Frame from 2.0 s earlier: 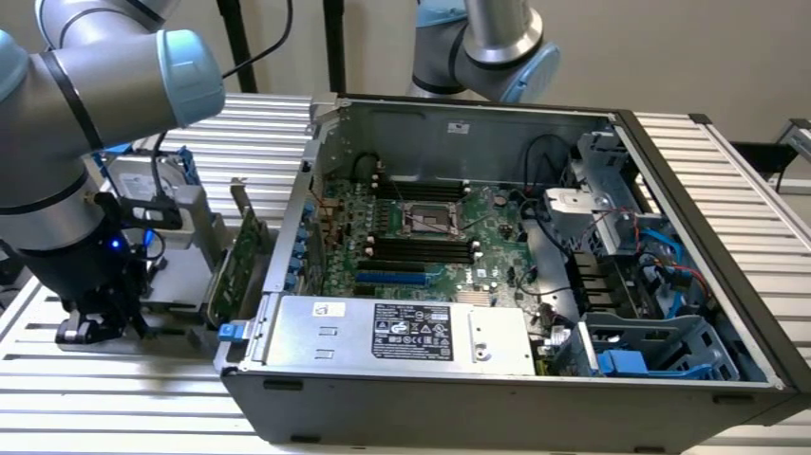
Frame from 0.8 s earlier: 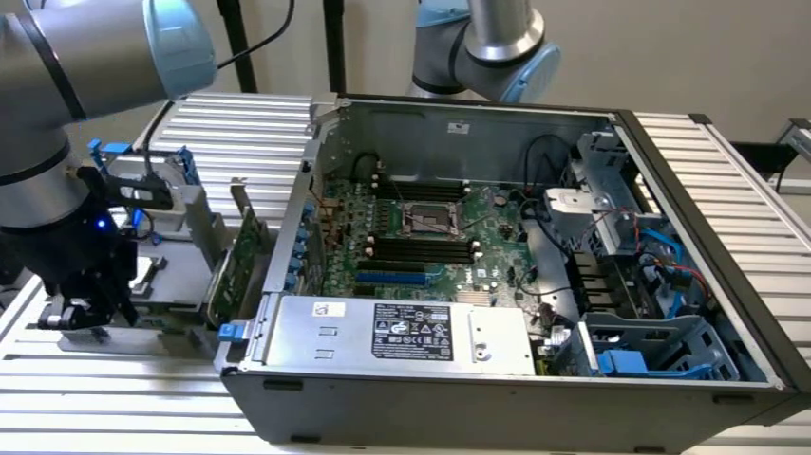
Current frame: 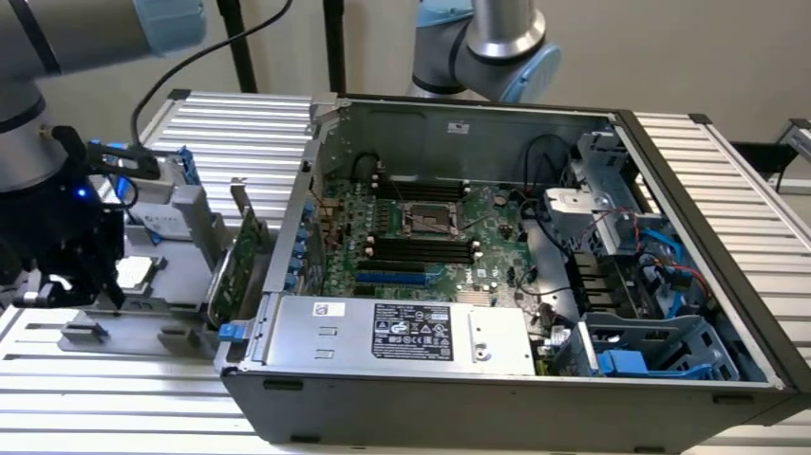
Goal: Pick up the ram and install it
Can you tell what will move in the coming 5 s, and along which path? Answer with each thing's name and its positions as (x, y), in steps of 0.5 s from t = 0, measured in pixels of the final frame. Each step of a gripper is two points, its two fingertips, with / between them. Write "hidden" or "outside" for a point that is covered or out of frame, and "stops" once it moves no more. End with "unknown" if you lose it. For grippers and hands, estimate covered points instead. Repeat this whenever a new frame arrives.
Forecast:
green RAM stick: (105, 306) (110, 292) (114, 278) (121, 263) (134, 246) (147, 229) (161, 212) (180, 199) (206, 194) (232, 190) (255, 188)
gripper: (113, 301)/(112, 304) (115, 288)/(113, 292) (120, 275)/(119, 277) (131, 259)/(130, 263) (144, 244)/(143, 247) (159, 226)/(158, 229) (177, 208)/(175, 211) (198, 195)/(197, 198) (225, 190)/(223, 193) (252, 188)/(251, 191) (273, 186)/(273, 189)

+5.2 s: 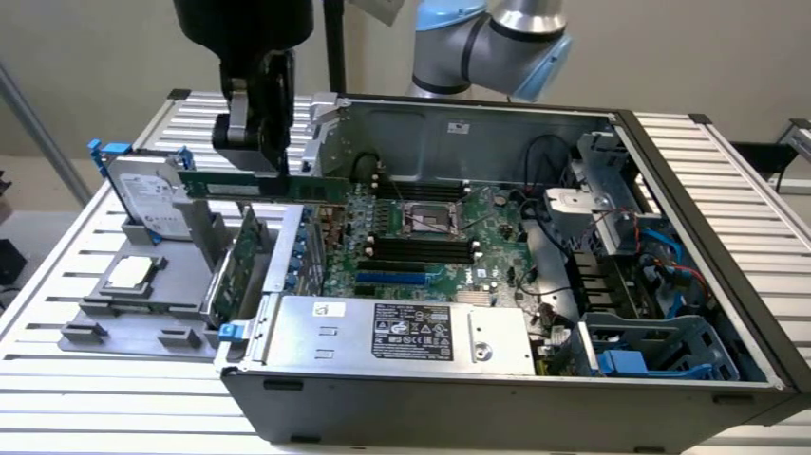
green RAM stick: (264, 187) (281, 183) (298, 180) (315, 176) (331, 173) (346, 168) (361, 165) (377, 163) (394, 162) (410, 160) (427, 159)
gripper: (281, 185)/(280, 187) (299, 181)/(298, 184) (315, 178)/(314, 181) (330, 174)/(330, 177) (345, 170)/(345, 173) (359, 166)/(359, 168) (374, 163)/(374, 165) (391, 161)/(391, 163) (415, 162)/(416, 164) (439, 164)/(439, 167) (451, 162)/(451, 165)

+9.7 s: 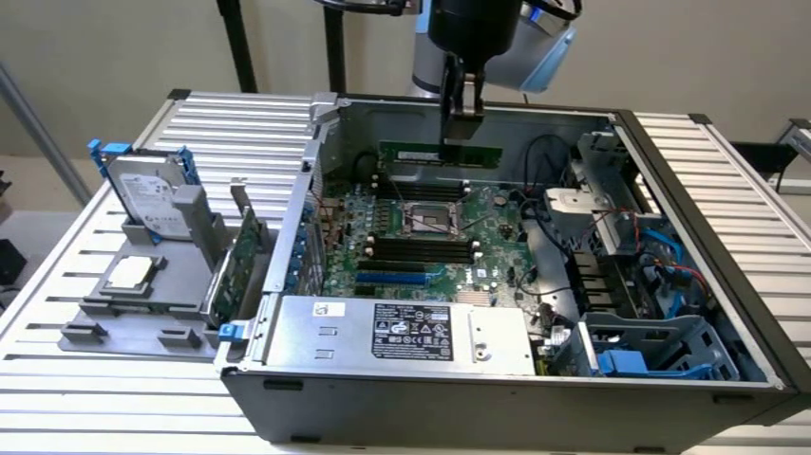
green RAM stick: (440, 154) (439, 163) (438, 171) (438, 179) (437, 188) (436, 196) (435, 201) (434, 207) (433, 212) (432, 218) (432, 223)
gripper: (447, 155)/(447, 157) (446, 163)/(446, 165) (445, 171)/(445, 173) (444, 180)/(444, 182) (444, 189)/(444, 192) (443, 197)/(443, 199) (442, 203)/(442, 205) (441, 209)/(441, 211) (440, 214)/(440, 216) (439, 220)/(439, 222) (438, 225)/(438, 227)

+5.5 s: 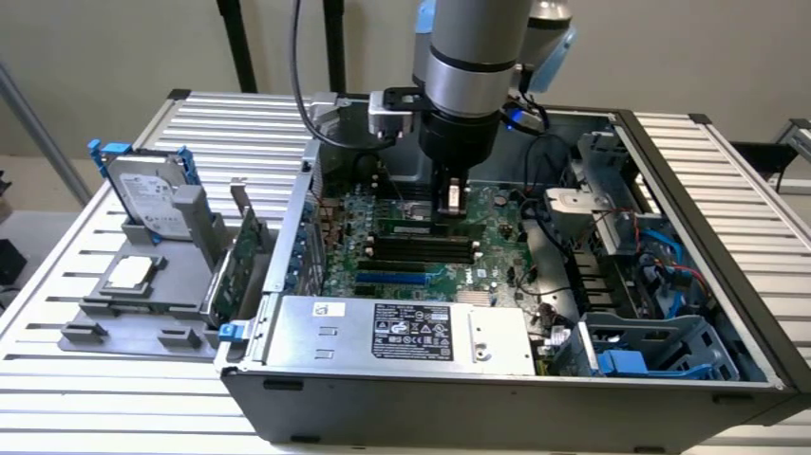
green RAM stick: (431, 229) (429, 233) (428, 236) (428, 239) (427, 242) stops
gripper: (437, 230)/(437, 232) (436, 234)/(436, 237) (435, 238)/(435, 240) (434, 240)/(434, 242) (432, 244)/(433, 246) stops

